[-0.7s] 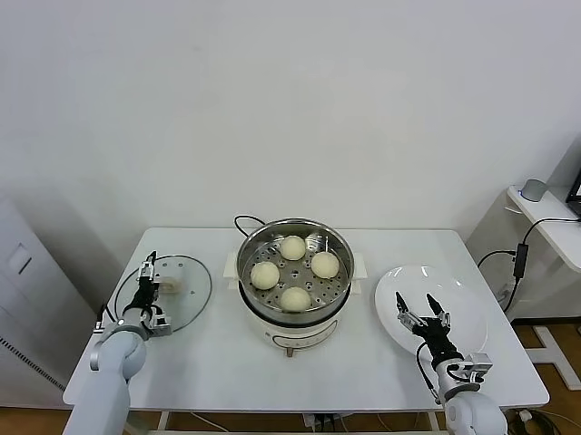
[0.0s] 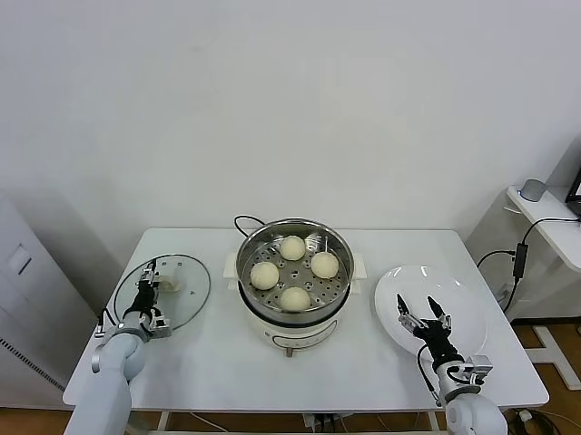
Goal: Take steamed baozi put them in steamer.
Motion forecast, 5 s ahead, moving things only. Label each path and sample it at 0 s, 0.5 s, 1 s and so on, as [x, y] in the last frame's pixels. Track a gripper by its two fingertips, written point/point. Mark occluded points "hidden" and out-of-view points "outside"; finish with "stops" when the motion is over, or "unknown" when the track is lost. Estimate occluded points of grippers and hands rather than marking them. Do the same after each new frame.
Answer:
glass lid with cream handle: [162, 293] [158, 294] [150, 291] [142, 283] [174, 271] [222, 261] [253, 260] [284, 259] [296, 259] stops
robot's left gripper: [153, 263]/[156, 278] [150, 272]/[151, 275] [141, 266]/[142, 268] [120, 259]/[121, 261] [142, 242]/[144, 245] [215, 220]/[217, 223] [268, 214]/[269, 217] [281, 221]/[282, 223] [285, 225]/[285, 227] stops
robot's right gripper: [431, 299]/[403, 296] [430, 299]/[402, 296] [430, 296]/[401, 294] [430, 297]/[401, 294] [433, 298]/[404, 296] [441, 305]/[411, 302] stops

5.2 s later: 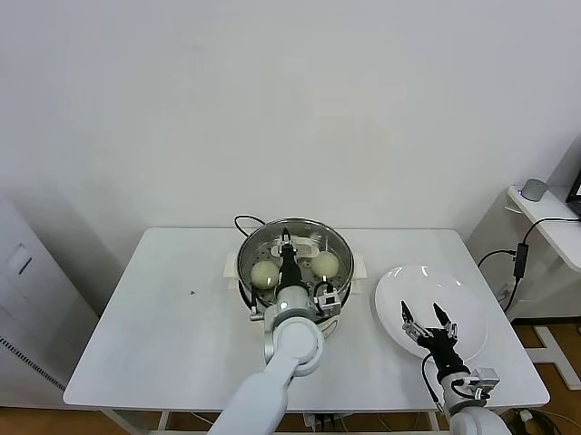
robot's left gripper: [283, 229]/[284, 232] [284, 231]/[285, 233] [285, 231]/[285, 234] [288, 228]/[288, 236] [289, 223]/[292, 248] [282, 220]/[289, 247] [273, 221]/[283, 249] [195, 233]/[221, 255] [170, 278]/[207, 291] [168, 328]/[210, 334] [168, 341]/[210, 345]
robot's right gripper: [437, 306]/[407, 303] [437, 307]/[407, 304] [437, 307]/[407, 304] [436, 307]/[406, 303] [435, 306]/[405, 302] [434, 305]/[404, 302] [431, 306]/[401, 303] [427, 304]/[397, 302] [425, 310]/[393, 311] [420, 327]/[388, 329] [419, 334]/[386, 336]

